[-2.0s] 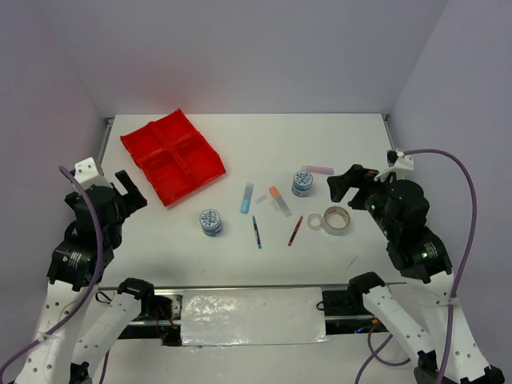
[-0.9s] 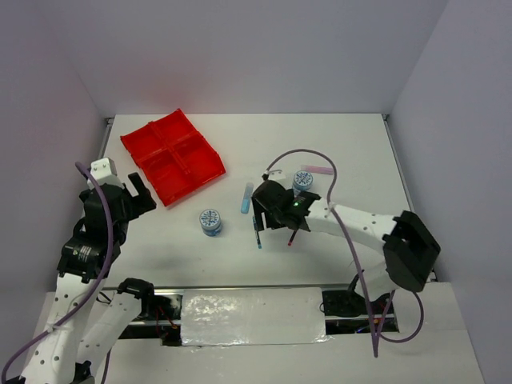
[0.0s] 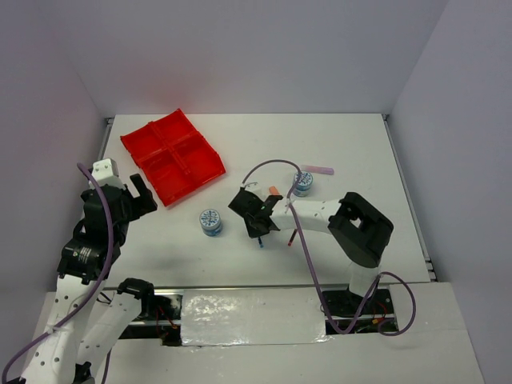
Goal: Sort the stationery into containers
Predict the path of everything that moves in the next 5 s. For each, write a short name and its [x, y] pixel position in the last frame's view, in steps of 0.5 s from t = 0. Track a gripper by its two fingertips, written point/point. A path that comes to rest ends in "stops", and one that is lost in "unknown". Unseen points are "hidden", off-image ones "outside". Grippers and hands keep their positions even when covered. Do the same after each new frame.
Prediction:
blue pen: [258, 232] [274, 218] [291, 217] [307, 216] [314, 216] stops
robot's left gripper: [119, 200]/[150, 190] [154, 191]/[182, 189] [217, 175]/[241, 179] [252, 187]/[264, 193] [257, 192]/[265, 197] [256, 195]/[263, 200] [258, 193]/[265, 198] [260, 192]/[265, 196] [260, 191]/[266, 196] [259, 191]/[264, 194] [255, 191]/[263, 195]
robot's right gripper: [257, 232]/[258, 231] [273, 221]/[273, 221] [314, 207]/[314, 207] [314, 214]/[314, 214] [315, 216]/[315, 216] stops

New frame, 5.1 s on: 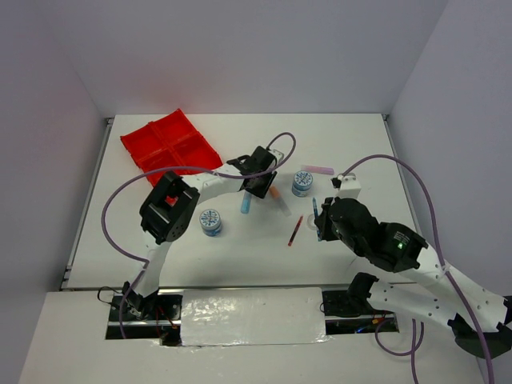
blue pen: [317, 219] [317, 219] [316, 221] [308, 222] [279, 221] [256, 224] [250, 219] [247, 215] [247, 211] stops
clear pen cap: [261, 199] hidden hidden [257, 202] [249, 185] [245, 181] stops
robot's left gripper: [255, 191]/[263, 195] [258, 195]/[262, 197] [257, 196]/[261, 198] [250, 200]/[254, 201] [249, 173]/[254, 173] [242, 170]/[246, 170] [237, 169]/[240, 169] stops
robot's right gripper: [317, 218]/[317, 218] [317, 219]/[317, 219] [317, 220]/[317, 220] [310, 223]/[310, 223] [280, 221]/[280, 221] [256, 224]/[256, 224] [251, 218]/[251, 218] [248, 215]/[248, 215] [247, 209]/[247, 209] stops

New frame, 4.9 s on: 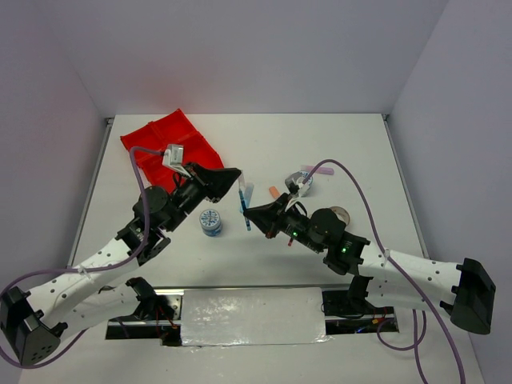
blue pen: [245, 210] [244, 210] [245, 209] [244, 205] [243, 202] [243, 200] [242, 196] [241, 194] stops
clear pen cap: [242, 180] [239, 179] [238, 179] [238, 179] [238, 178] [238, 178] [238, 173] [236, 172] [234, 170] stops
robot's right gripper: [245, 210]/[245, 210] [245, 211]/[245, 211] [246, 210]/[246, 210] [244, 205]/[244, 205] [243, 202]/[243, 202] [244, 200]/[244, 200] [243, 195]/[243, 195] stops

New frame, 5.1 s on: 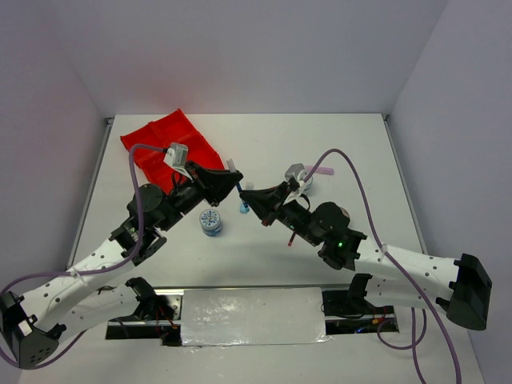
clear pen cap: [232, 166] [240, 173] [244, 182] [243, 181] [238, 181] hidden hidden hidden hidden hidden hidden
robot's left gripper: [239, 172]/[241, 173] [246, 178]/[248, 181] [251, 188]/[252, 192] [248, 179]/[257, 203] [239, 160]/[253, 182] [246, 168]/[251, 176] [252, 169]/[255, 173] [255, 171]/[257, 174] [249, 171]/[251, 173] [248, 173]/[251, 176] [247, 169]/[249, 171]
robot's right gripper: [242, 191]/[242, 191] [233, 204]/[244, 188] [234, 204]/[235, 202] [233, 203]/[234, 201] [230, 205]/[231, 203] [230, 205]/[232, 202] [232, 200]/[234, 197] [233, 197]/[234, 194] [233, 202]/[234, 199] [239, 201]/[240, 199] [236, 195]/[238, 193]

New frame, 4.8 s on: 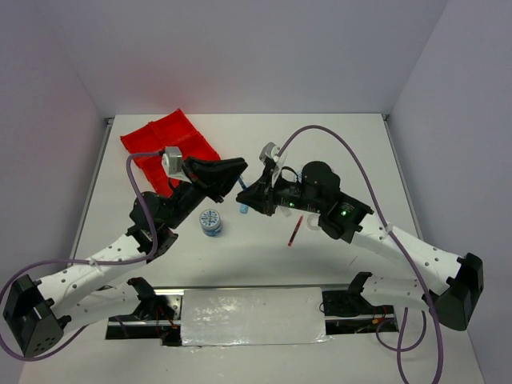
blue pen: [244, 186] [238, 190] [248, 187] [244, 187] [242, 188] [241, 189] [240, 189] [239, 191] [215, 163] [200, 155] [201, 157]
clear pen cap: hidden hidden [244, 173] [241, 174] [239, 174] [237, 174] [237, 174] [236, 173] [206, 141] hidden hidden
robot's left gripper: [247, 169]/[250, 171] [241, 167]/[245, 170] [238, 173]/[251, 185] [248, 181]/[253, 187] [239, 175]/[251, 190] [236, 171]/[244, 179] [242, 173]/[245, 177] [241, 173]/[244, 176] [212, 143]/[217, 144] [187, 133]/[191, 131] [193, 137]/[197, 136]
robot's right gripper: [236, 194]/[237, 192] [231, 199]/[232, 197] [235, 195]/[236, 193] [232, 197]/[233, 194] [230, 198]/[231, 195] [229, 199]/[230, 197] [228, 199]/[229, 196] [225, 208]/[232, 188] [234, 204]/[248, 178] [254, 193]/[271, 168] [250, 200]/[266, 173]

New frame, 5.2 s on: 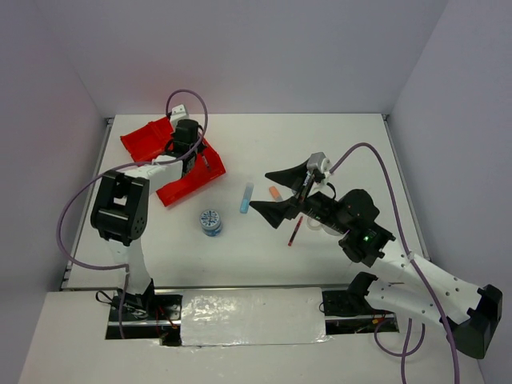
red pen: [295, 230] [295, 230] [295, 230] [295, 230] [295, 230] [295, 230] [295, 230] [295, 228] [307, 217] [318, 216] [319, 216]
robot's left gripper: [194, 141]/[198, 140] [189, 148]/[201, 142] [179, 140]/[202, 129] [186, 160]/[211, 153] [195, 192]/[221, 188] [199, 195]/[225, 191] [201, 195]/[227, 191] [209, 194]/[234, 191] [250, 205]/[272, 199] [259, 204]/[275, 198] [261, 205]/[274, 200]
robot's right gripper: [250, 200]/[265, 174] [249, 200]/[264, 174] [246, 191]/[264, 170] [257, 186]/[283, 185] [283, 211]/[304, 214] [293, 223]/[305, 226] [292, 228]/[300, 229] [293, 230]/[293, 230] [311, 210]/[311, 210] [319, 212]/[319, 212] [320, 213]/[320, 213]

